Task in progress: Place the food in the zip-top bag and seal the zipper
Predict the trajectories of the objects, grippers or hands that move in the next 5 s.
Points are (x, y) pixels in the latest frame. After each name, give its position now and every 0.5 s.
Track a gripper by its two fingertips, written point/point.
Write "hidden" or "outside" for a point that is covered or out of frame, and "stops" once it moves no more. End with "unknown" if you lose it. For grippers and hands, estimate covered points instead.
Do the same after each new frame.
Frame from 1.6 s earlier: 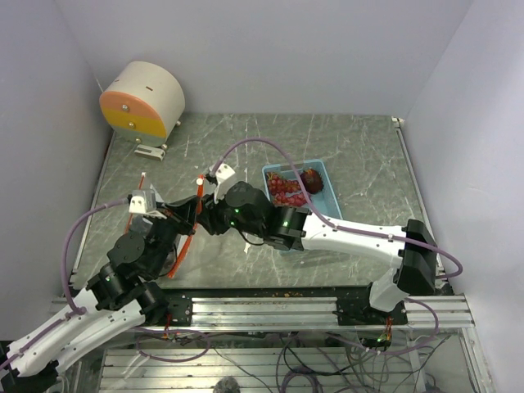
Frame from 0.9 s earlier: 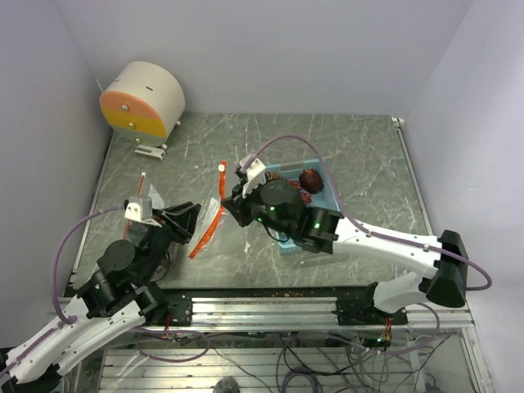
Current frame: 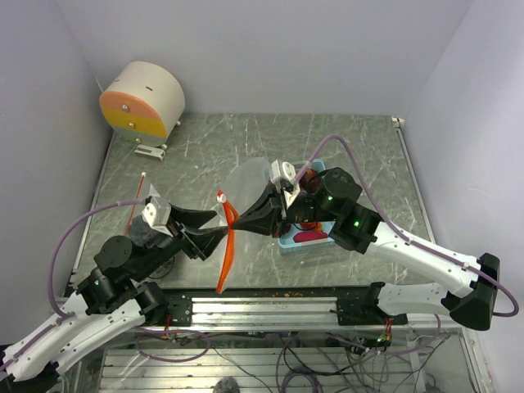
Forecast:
clear zip-top bag with orange zipper: (243, 219) (239, 222) (234, 226) (233, 227) (230, 229) (231, 230) (231, 234) (233, 234) (231, 240) (222, 242) (220, 235)
robot's left gripper: (215, 210)/(229, 225) (235, 221)/(235, 222) (196, 213)/(205, 223) (222, 208)/(228, 217) (229, 202)/(235, 211) (230, 204)/(235, 212) (229, 206)/(233, 214) (229, 204)/(236, 215) (240, 208)/(243, 213) (224, 205)/(225, 205) (210, 207)/(210, 207)
robot's right gripper: (231, 224)/(231, 224) (229, 223)/(229, 223) (234, 221)/(234, 221) (234, 226)/(234, 226) (234, 225)/(234, 225) (235, 220)/(235, 220) (235, 230)/(235, 230) (232, 231)/(232, 231) (233, 232)/(233, 232) (238, 224)/(238, 224) (255, 186)/(255, 186)

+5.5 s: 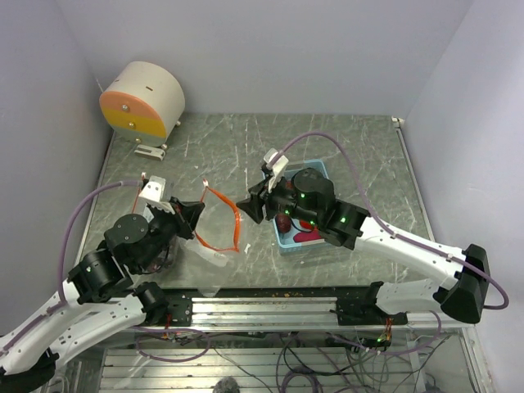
clear zip-top bag with orange zipper: (208, 239) (201, 239) (195, 239) (204, 235) (213, 231) (233, 214) (237, 207) (233, 197) (231, 191) (224, 190) (209, 202)
robot's left gripper: (202, 201)/(203, 201) (210, 199)/(210, 200) (214, 199)/(214, 199) (208, 199)/(209, 199) (194, 192)/(196, 193) (200, 191)/(227, 197) (213, 206)/(238, 211) (224, 204)/(240, 205) (218, 201)/(230, 201) (193, 195)/(194, 195) (180, 196)/(181, 196)
robot's right gripper: (237, 201)/(247, 190) (220, 211)/(236, 193) (214, 212)/(228, 194) (232, 198)/(232, 198) (242, 187)/(242, 187) (239, 192)/(239, 192) (236, 191)/(236, 191) (231, 192)/(231, 192) (232, 192)/(232, 192) (244, 190)/(244, 190) (242, 198)/(244, 197)

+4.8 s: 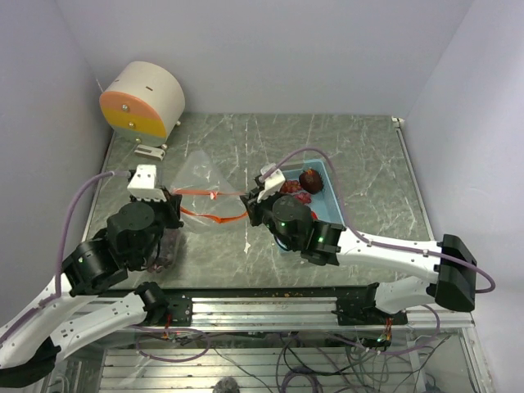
clear zip-top bag with orange zipper: (208, 195) (211, 214) (217, 214) (216, 214) (215, 214) (215, 214) (215, 215) (217, 216) (218, 213) (227, 210) (224, 216)
bright red apple: (309, 221) (309, 221) hidden (309, 221) (309, 221) (307, 215) (295, 202) (254, 203) (236, 193) (228, 183) hidden
robot's left gripper: (178, 192)/(179, 192) (196, 203)/(196, 203) (205, 205)/(206, 205) (206, 203)/(206, 203) (204, 202)/(205, 202) (205, 203)/(206, 203) (205, 203)/(206, 203) (210, 205)/(210, 205) (215, 205)/(216, 205) (223, 205)/(223, 205) (223, 204)/(223, 205)
robot's right gripper: (243, 194)/(243, 194) (227, 212)/(247, 197) (258, 190)/(282, 183) (290, 208)/(315, 208) (293, 214)/(319, 216) (301, 225)/(315, 226) (291, 207)/(305, 205) (243, 219)/(248, 208) (228, 207)/(234, 200) (219, 195)/(236, 188) (233, 211)/(254, 193)

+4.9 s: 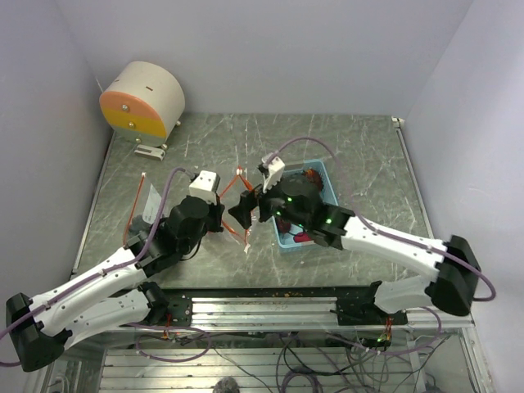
purple sweet potato: (310, 237) (310, 237) (309, 237) (309, 237) (309, 228) (279, 210) (245, 202) (238, 202) (235, 204) (223, 216) (221, 216)
large dark red fruit: (311, 181) (311, 181) (311, 181) (313, 183) (321, 191) hidden (321, 191) stops
robot's right gripper: (230, 209)/(251, 193) (281, 209)/(307, 204) (290, 234)/(316, 230) (293, 240)/(313, 235) (301, 217)/(309, 215) (269, 187)/(273, 185) (244, 188)/(243, 183) (227, 190)/(229, 185) (228, 193)/(238, 187) (243, 197)/(265, 186) (280, 220)/(305, 220)

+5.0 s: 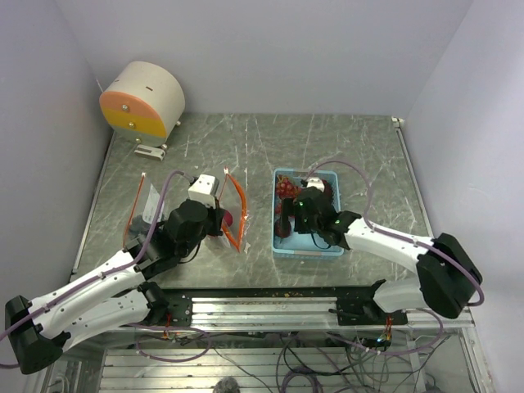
bright red apple: (210, 229) (210, 229) (210, 229) (210, 230) (214, 233) (221, 236) (220, 235) (216, 234) stops
small dark plum: (282, 228) (282, 226) (286, 201) (249, 208) (234, 188) (232, 218) (233, 220) (229, 222) stops
red grape bunch: (294, 208) (293, 208) (293, 208) (293, 208) hidden hidden (293, 208) (293, 207) (295, 207) (295, 202) (266, 202)
robot's right gripper: (279, 222)/(305, 222) (279, 228)/(289, 227) (281, 206)/(290, 204) (240, 220)/(245, 212) (226, 196)/(237, 190) (234, 205)/(258, 191) (275, 187)/(303, 184) (287, 204)/(312, 205) (292, 201)/(294, 201) (293, 186)/(293, 186) (262, 188)/(262, 188)

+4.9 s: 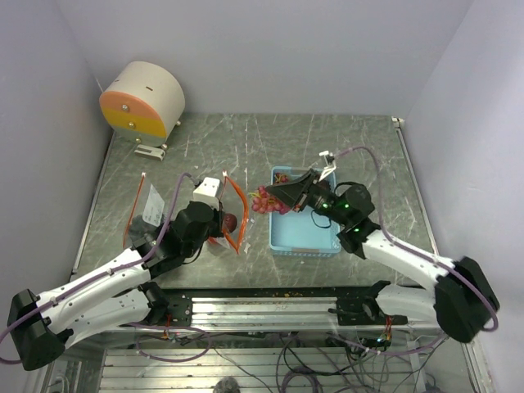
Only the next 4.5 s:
clear zip-top bag with orange zipper: (224, 215) (224, 216) (230, 215) (233, 205) (237, 214) (237, 217) stops
bright red apple: (214, 233) (214, 233) (211, 238) (234, 225) hidden hidden hidden hidden hidden (221, 233)
purple sweet potato: (219, 214) hidden hidden (231, 205) stops
small dark plum: (228, 222) (228, 223) hidden hidden (237, 214) (238, 216) (237, 217) stops
red grape bunch: (269, 201) (239, 211) (239, 210) (237, 210) (238, 223) (237, 226) stops
red grape bunch: (287, 185) (287, 185) (287, 185) hidden (287, 185) (287, 185) (287, 185) (286, 186) (277, 189) (268, 193)
robot's right gripper: (267, 187)/(267, 187) (233, 196)/(233, 196) (235, 195)/(235, 195) (207, 182)/(226, 174) (238, 195)/(260, 179) (283, 174)/(308, 171) (283, 185)/(303, 180) (276, 191)/(298, 182) (286, 184)/(286, 184) (273, 178)/(274, 178)

